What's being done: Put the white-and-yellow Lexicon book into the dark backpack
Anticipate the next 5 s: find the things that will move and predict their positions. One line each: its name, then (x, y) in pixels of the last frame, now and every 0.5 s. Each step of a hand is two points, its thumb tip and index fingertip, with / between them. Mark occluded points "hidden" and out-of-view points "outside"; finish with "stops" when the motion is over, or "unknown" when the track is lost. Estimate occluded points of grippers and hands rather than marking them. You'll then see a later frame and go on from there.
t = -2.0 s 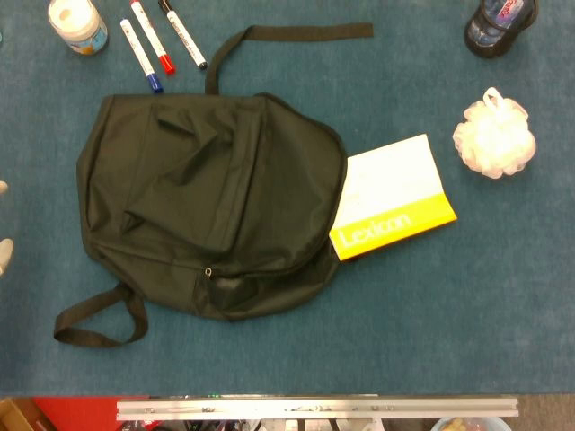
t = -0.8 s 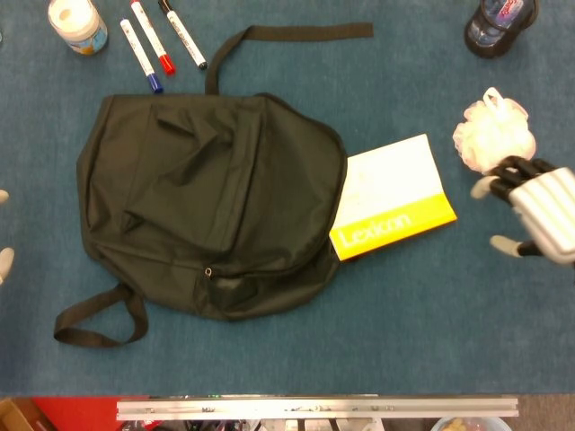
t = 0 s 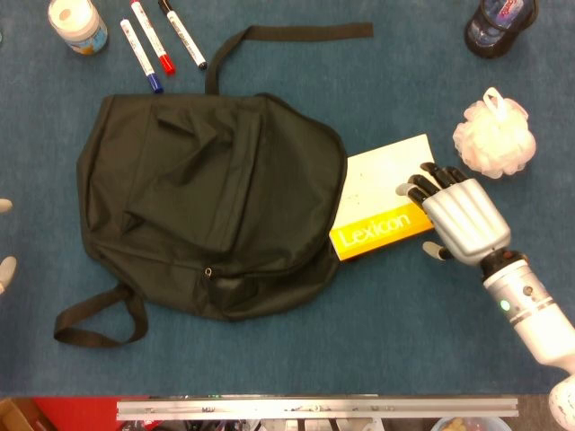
white-and-yellow Lexicon book: (385, 197) (385, 197) (384, 192) (376, 174) (380, 169) (386, 153) (435, 117) (471, 85) (474, 82) stops
left robot hand: (12, 260)/(9, 205) (17, 260)/(16, 207) (18, 264)/(17, 209) (19, 267)/(18, 212) (22, 268)/(22, 212) (20, 259)/(22, 201) (46, 238)/(57, 181) (130, 253)/(161, 204) (187, 268)/(229, 213) (234, 284)/(284, 225) (263, 284)/(313, 225)
right robot hand: (425, 245)/(399, 191) (418, 241)/(392, 189) (404, 231)/(380, 183) (398, 211)/(382, 181) (402, 199)/(396, 178) (411, 179)/(411, 165) (464, 147)/(466, 133) (504, 119)/(508, 107) (505, 117)/(509, 105) stops

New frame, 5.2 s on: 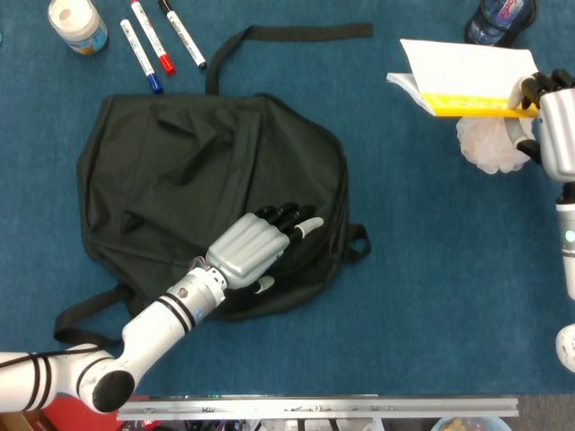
white-and-yellow Lexicon book: (477, 79) (474, 75) (469, 81) (454, 105) (444, 140) (429, 178) (404, 208) (377, 209) (352, 196) (329, 183) (305, 171)
dark backpack: (213, 203) (213, 203) (214, 201) (223, 193) (247, 200) (259, 206) (257, 203) (255, 200) (254, 197) (251, 193) (250, 192)
left robot hand: (271, 280)/(321, 221) (278, 259)/(317, 191) (273, 217)/(283, 177) (270, 189)/(270, 156) (286, 190)/(286, 156) (293, 186)/(294, 153) (284, 172)/(283, 140) (275, 163)/(273, 130) (270, 159)/(267, 125) (257, 154)/(252, 119) (253, 154)/(245, 120)
right robot hand: (509, 117)/(513, 105) (506, 115)/(510, 102) (504, 119)/(510, 107) (489, 146)/(496, 132) (484, 179)/(488, 164) (476, 210)/(476, 196) (451, 238)/(449, 225) (424, 237)/(420, 225) (396, 221)/(392, 208) (367, 207)/(364, 196) (334, 199)/(334, 187)

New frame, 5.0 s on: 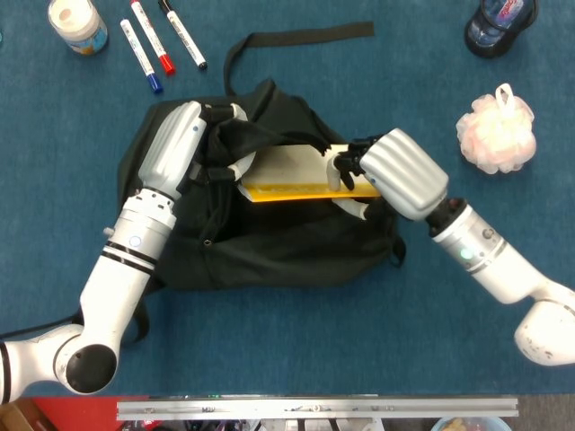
white-and-yellow Lexicon book: (305, 171) (292, 171) (287, 180) (281, 188) (274, 185) (270, 187) (279, 189) (286, 192) (292, 205) (293, 225) (293, 237)
dark backpack: (250, 192) (249, 194) (249, 195) (249, 194) (248, 195) (247, 195) (247, 195) (246, 196) (247, 202) (248, 210) (249, 214)
left robot hand: (253, 154)/(245, 120) (245, 157)/(238, 126) (246, 159)/(239, 127) (241, 157)/(234, 126) (244, 161)/(236, 130) (241, 159)/(233, 129) (240, 161)/(232, 131) (232, 165)/(225, 135) (239, 187)/(236, 159) (251, 220)/(253, 195) (264, 246)/(278, 195)
right robot hand: (334, 199)/(334, 187) (320, 199)/(320, 188) (316, 209)/(315, 198) (308, 219)/(306, 207) (298, 216)/(296, 204) (294, 218)/(291, 206) (309, 214)/(277, 184) (341, 215)/(298, 173) (366, 215)/(355, 202) (412, 199)/(408, 194) (449, 183)/(443, 177)

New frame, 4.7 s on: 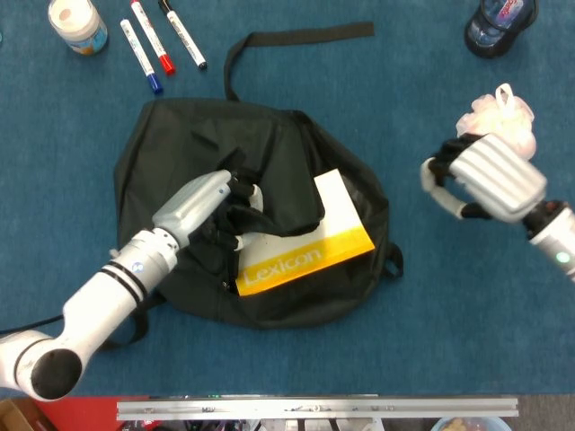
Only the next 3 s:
left robot hand: (256, 234)/(260, 211) (269, 254)/(290, 184) (271, 268)/(298, 186) (247, 244)/(270, 158) (168, 187)/(169, 98) (76, 167)/(59, 78) (19, 172)/(0, 81)
right robot hand: (433, 191)/(428, 186) (459, 177)/(454, 172) (473, 164)/(469, 159) (497, 157)/(493, 150) (532, 153)/(529, 146) outside outside

